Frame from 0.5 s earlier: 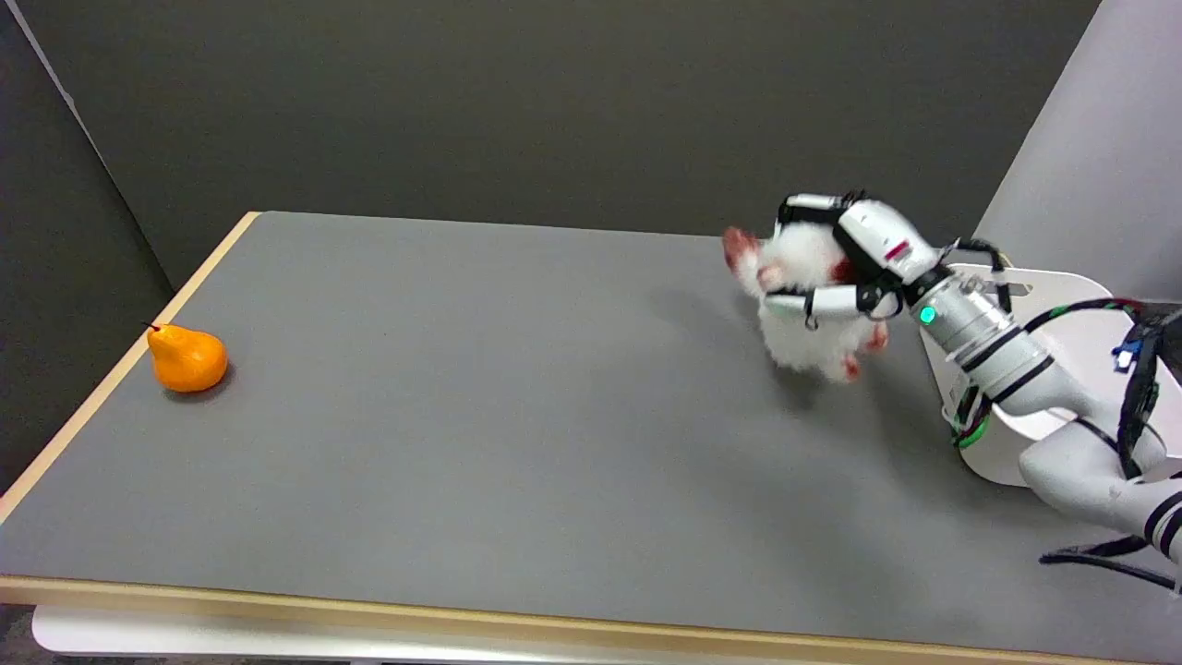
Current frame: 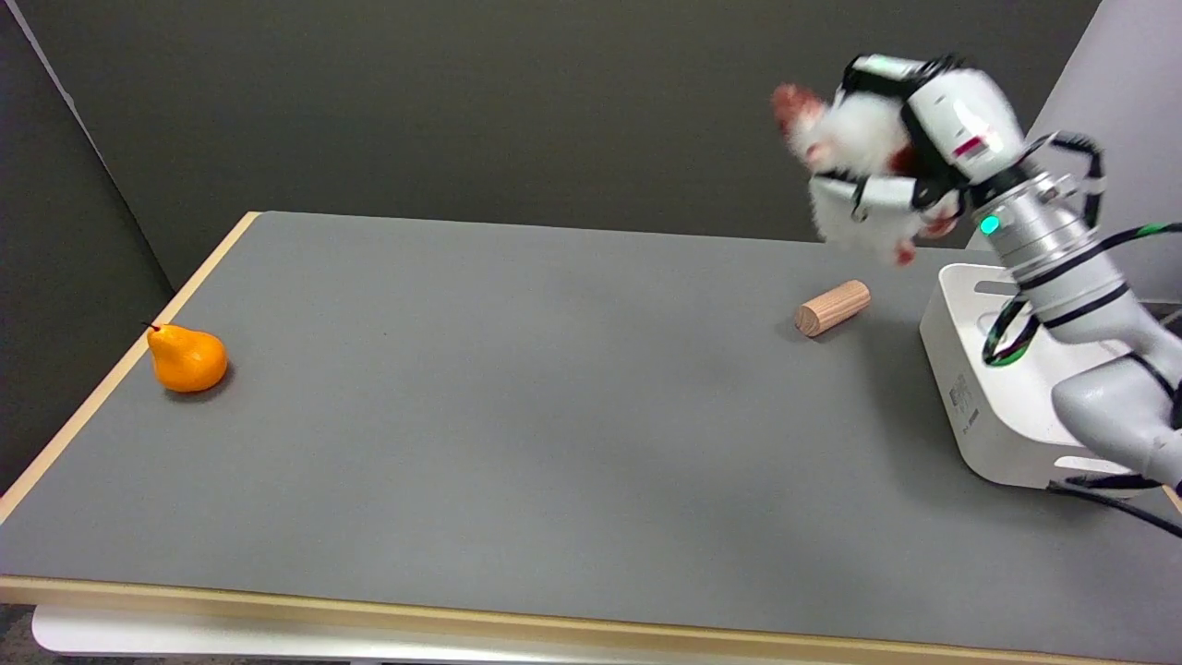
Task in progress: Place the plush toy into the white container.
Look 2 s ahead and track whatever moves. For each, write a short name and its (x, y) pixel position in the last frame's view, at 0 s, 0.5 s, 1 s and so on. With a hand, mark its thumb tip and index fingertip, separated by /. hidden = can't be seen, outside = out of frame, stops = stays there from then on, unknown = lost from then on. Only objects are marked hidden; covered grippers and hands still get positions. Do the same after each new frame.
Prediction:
white plush toy: (864, 172) (971, 161) (1047, 299) (1038, 336) (1027, 347)
five-fingered robot hand: (811, 183)/(837, 103) (907, 161)/(942, 78) (981, 275)/(1021, 214) (988, 288)/(1010, 224) (946, 207)/(1007, 92)

